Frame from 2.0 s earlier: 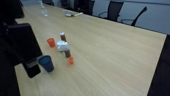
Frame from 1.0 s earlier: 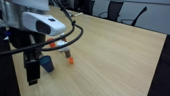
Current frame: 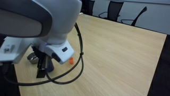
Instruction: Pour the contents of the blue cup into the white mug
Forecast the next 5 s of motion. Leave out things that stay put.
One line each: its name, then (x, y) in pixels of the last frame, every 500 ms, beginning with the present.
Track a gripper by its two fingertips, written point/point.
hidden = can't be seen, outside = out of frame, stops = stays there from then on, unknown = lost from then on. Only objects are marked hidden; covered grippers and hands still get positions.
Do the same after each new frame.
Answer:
gripper: (41, 75)/(43, 59) (45, 70)/(49, 55) (43, 68)/(48, 54) (40, 69)/(48, 57) (39, 68)/(47, 57) (39, 68)/(47, 57) (41, 66)/(48, 55) (44, 65)/(51, 55) (43, 68)/(50, 57) stops

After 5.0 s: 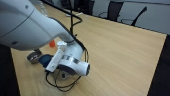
blue cup: (47, 63) (47, 62) (46, 62) (47, 62) (43, 55) (42, 50) (41, 45) (41, 42) (43, 41) (44, 41) (45, 41)
gripper: (44, 68)/(51, 58) (44, 68)/(50, 58) (42, 67)/(48, 58) (43, 67)/(49, 58) (39, 61)/(45, 51) (37, 53)/(43, 45) (36, 47)/(42, 39) (38, 45)/(43, 38) (41, 45)/(46, 37) stops

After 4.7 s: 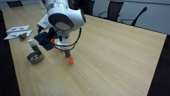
blue cup: (44, 41) (46, 41) (49, 41) (49, 41) (56, 42) (54, 42) (53, 44) (53, 44) (56, 43) stops
gripper: (41, 45)/(46, 38) (42, 44)/(49, 38) (44, 43)/(52, 38) (45, 43)/(52, 38) (52, 42)/(60, 40) (49, 42)/(58, 41) (49, 43)/(58, 42) (48, 43)/(58, 43) (52, 42)/(61, 42) stops

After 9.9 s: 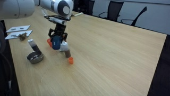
blue cup: (57, 43) (58, 43) (59, 43) (58, 43) (59, 42) (61, 39) (61, 36) (63, 34) (66, 35) (70, 34) (72, 34)
squeeze bottle with reddish sauce: (63, 38) (63, 38) (63, 38) (63, 38) (63, 38) hidden hidden hidden hidden hidden (67, 36)
gripper: (52, 42)/(61, 43) (54, 43)/(62, 44) (54, 44)/(63, 44) (54, 44)/(63, 44) (55, 42)/(63, 41) (57, 40)/(65, 39) (57, 35)/(65, 35) (59, 34)/(67, 33) (63, 33)/(70, 32) (66, 33)/(73, 31) (70, 36)/(76, 33)

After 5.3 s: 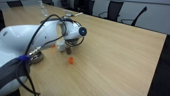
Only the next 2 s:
gripper: (69, 38)/(75, 35) (69, 37)/(75, 35) (68, 37)/(75, 35) (70, 38)/(76, 36) (73, 38)/(80, 36)

